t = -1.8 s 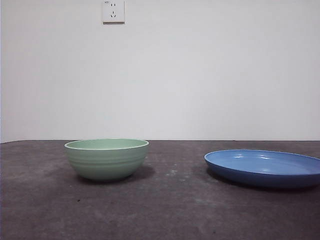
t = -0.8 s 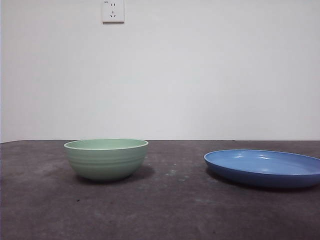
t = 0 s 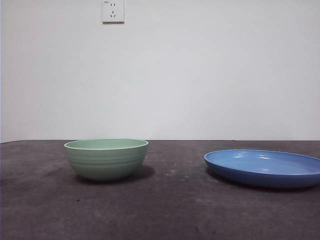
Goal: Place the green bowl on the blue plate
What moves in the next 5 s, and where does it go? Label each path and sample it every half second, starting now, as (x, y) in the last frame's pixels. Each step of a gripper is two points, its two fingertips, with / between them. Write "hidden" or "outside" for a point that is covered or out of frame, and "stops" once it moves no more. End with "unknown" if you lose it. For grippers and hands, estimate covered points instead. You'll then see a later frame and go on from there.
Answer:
green bowl: (106, 160) (106, 160) (106, 160) (106, 160) (106, 160) (106, 160) (106, 160) (106, 160) (106, 160) (123, 135) (165, 94)
left gripper: outside outside (6, 7)/(33, 0) (27, 19)/(57, 0) (37, 58)/(70, 40) (57, 113)/(92, 105) (61, 146)/(95, 139) (68, 155)/(87, 151) (73, 154)/(81, 152) (88, 128)/(95, 127) (129, 92)/(135, 90)

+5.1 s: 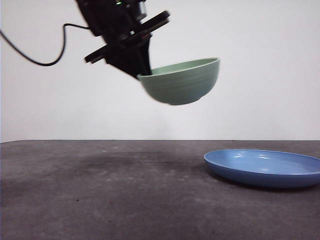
green bowl: (179, 82) (222, 99) (247, 130) (258, 147) (262, 155) stops
left gripper: (143, 82)/(149, 79) (185, 100)/(190, 98) (210, 129)/(215, 128) (219, 145)/(226, 143) (213, 141)/(230, 136) (176, 74)/(192, 67) (115, 11)/(128, 0) (82, 10)/(93, 0) (68, 10)/(78, 0) stops

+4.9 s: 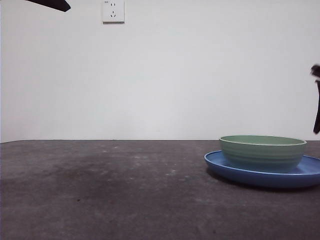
green bowl: (262, 155) (262, 155) (261, 154) (243, 121) (195, 105) (156, 143) (143, 157) stops
blue plate: (266, 169) (265, 169) (264, 167) (249, 135) (198, 120) (160, 158) (148, 172) stops
left gripper: (68, 10)/(78, 0) (68, 10)/(78, 0) (68, 10)/(78, 0) (67, 10)/(77, 0) (67, 10)/(77, 0) (67, 10)/(77, 0) (66, 11)/(76, 0) (66, 11)/(76, 0) (66, 11)/(76, 0) (64, 12)/(74, 0) (63, 4)/(69, 0)
right gripper: (315, 133)/(319, 145) (308, 162)/(319, 172) (314, 164)/(319, 167) (294, 129)/(298, 132) (246, 116)/(250, 119) (212, 149)/(216, 151) (199, 158)/(210, 164) (213, 96)/(227, 106) (254, 27)/(269, 45) (276, 2)/(291, 19) (283, 0)/(290, 8)

